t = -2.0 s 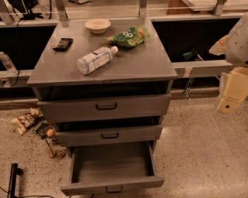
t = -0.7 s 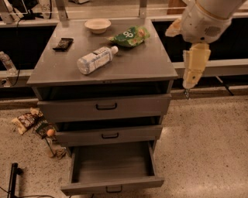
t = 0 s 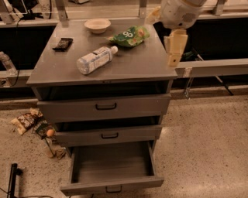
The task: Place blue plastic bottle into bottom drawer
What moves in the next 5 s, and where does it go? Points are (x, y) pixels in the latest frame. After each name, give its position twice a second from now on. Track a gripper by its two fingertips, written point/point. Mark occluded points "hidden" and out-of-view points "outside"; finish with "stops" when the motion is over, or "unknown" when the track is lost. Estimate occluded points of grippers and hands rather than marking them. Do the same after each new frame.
robot gripper with yellow fingers: (146, 22)/(172, 67) (128, 23)/(155, 64) (109, 23)/(137, 62) (94, 24)/(123, 61) (86, 24)/(115, 59) (83, 29)/(111, 62) (81, 34)/(110, 65) (82, 39)/(108, 66) (88, 51)/(103, 66) (87, 52)/(100, 67) (89, 49)/(102, 63)

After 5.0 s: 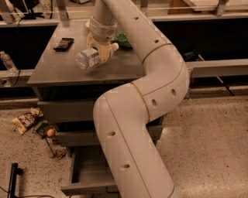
clear plastic bottle with blue label: (96, 56) (99, 54) (104, 51) (111, 53) (118, 56) (125, 65) (130, 87) (131, 96) (131, 103) (130, 116) (129, 124)
robot gripper with yellow fingers: (89, 49)/(102, 63) (91, 45)/(104, 61) (96, 43)/(108, 60) (104, 45)/(114, 64) (112, 47)/(120, 67) (119, 56)/(125, 77) (125, 78)/(130, 99) (126, 87)/(131, 107) (125, 94)/(129, 114) (126, 108)/(128, 126) (126, 116)/(127, 133)

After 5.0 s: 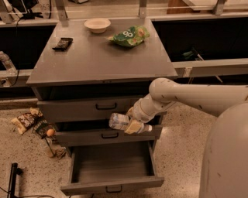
clear plastic bottle with blue label: (129, 124) (131, 128) (133, 140) (134, 148) (134, 152) (128, 160) (122, 163) (121, 166) (121, 167) (122, 168) (120, 171)
robot gripper with yellow fingers: (126, 116)/(127, 133) (127, 121)/(128, 137) (129, 132)/(130, 148) (130, 141)/(131, 157) (130, 145)/(132, 161) (124, 153)/(127, 169) (118, 157)/(122, 172) (117, 159)/(120, 174) (118, 158)/(120, 174) (121, 156)/(122, 175) (127, 152)/(128, 179)

